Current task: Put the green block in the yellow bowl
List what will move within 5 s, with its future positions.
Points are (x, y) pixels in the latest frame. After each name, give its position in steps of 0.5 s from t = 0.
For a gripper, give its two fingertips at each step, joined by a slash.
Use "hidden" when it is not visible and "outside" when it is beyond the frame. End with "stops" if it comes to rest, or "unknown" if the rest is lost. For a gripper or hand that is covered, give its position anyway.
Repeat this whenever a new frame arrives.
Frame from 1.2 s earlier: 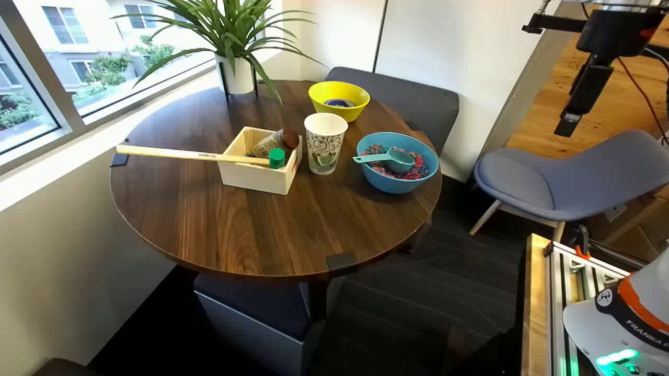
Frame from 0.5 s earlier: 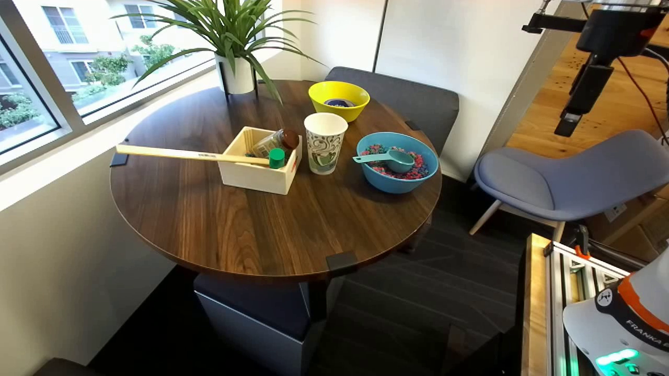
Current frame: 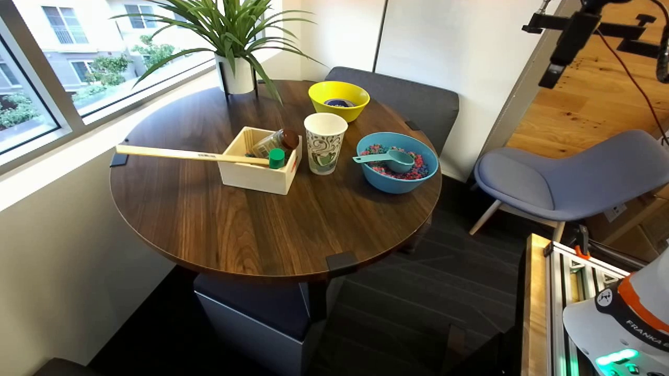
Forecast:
gripper: (554, 70)/(545, 86) (466, 36)/(464, 56) (453, 34)/(451, 54) (389, 29)/(386, 52) (332, 57)/(337, 81) (318, 56)/(322, 80) (281, 112)/(281, 139) (287, 134)/(282, 160) (287, 143)/(284, 162) (280, 141)/(277, 161) (279, 149)/(279, 161)

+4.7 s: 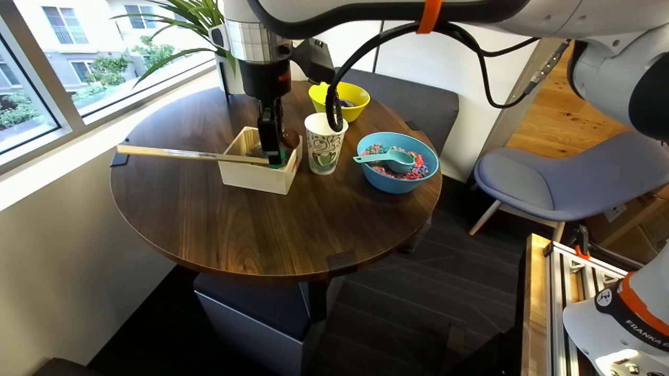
green cylindrical block: (277, 161) (277, 161) (273, 131) (295, 65) (325, 48) (358, 33) (388, 26) (383, 38) (359, 57) (346, 77) (346, 88)
gripper: (278, 141)/(276, 162) (280, 151)/(280, 160) (272, 114)/(272, 125) (310, 42)/(304, 51) (326, 44)/(319, 52) (362, 5)/(357, 11) (404, 14)/(399, 17) (395, 31)/(391, 33) (367, 50)/(365, 52) (351, 74)/(349, 76) (350, 90)/(347, 91)

